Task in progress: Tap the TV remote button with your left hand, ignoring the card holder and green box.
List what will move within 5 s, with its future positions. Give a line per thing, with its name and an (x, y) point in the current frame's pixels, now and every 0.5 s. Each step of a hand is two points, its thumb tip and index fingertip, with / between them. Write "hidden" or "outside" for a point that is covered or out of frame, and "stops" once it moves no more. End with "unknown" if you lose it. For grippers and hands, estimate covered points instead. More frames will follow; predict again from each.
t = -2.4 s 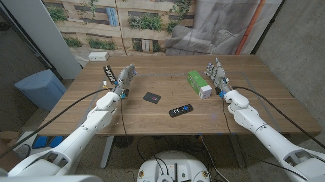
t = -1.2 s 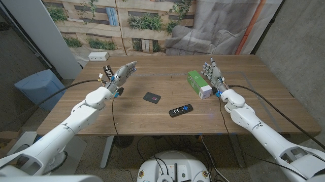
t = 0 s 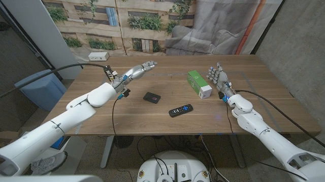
left robot hand: (154, 66)/(157, 63) (163, 73)/(166, 69) (171, 79)/(175, 76) (178, 84)/(183, 82) (182, 89)/(186, 88) (186, 93)/(189, 93) (187, 97)/(190, 98) (188, 98)/(190, 101) (189, 99)/(189, 103) stops
right robot hand: (218, 63)/(211, 67) (220, 65)/(213, 69) (222, 67)/(215, 71) (224, 68)/(217, 72) (225, 69)/(219, 73) stops

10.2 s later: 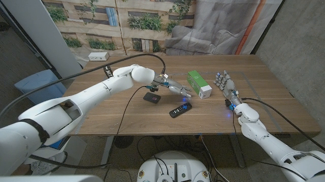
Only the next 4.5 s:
left robot hand: (189, 96)/(191, 97) (187, 93)/(188, 95) (182, 87)/(184, 89) (176, 79)/(177, 80) (169, 73)/(170, 71) (160, 70)/(162, 67) (152, 67)/(154, 64) (143, 66)/(145, 63) (136, 66)/(138, 63) (133, 67)/(135, 64)
right robot hand: (224, 71)/(218, 73) (223, 70)/(217, 73) (223, 68)/(217, 71) (223, 65)/(218, 69) (220, 64)/(216, 67) (219, 63)/(214, 67) (217, 62)/(213, 66) stops

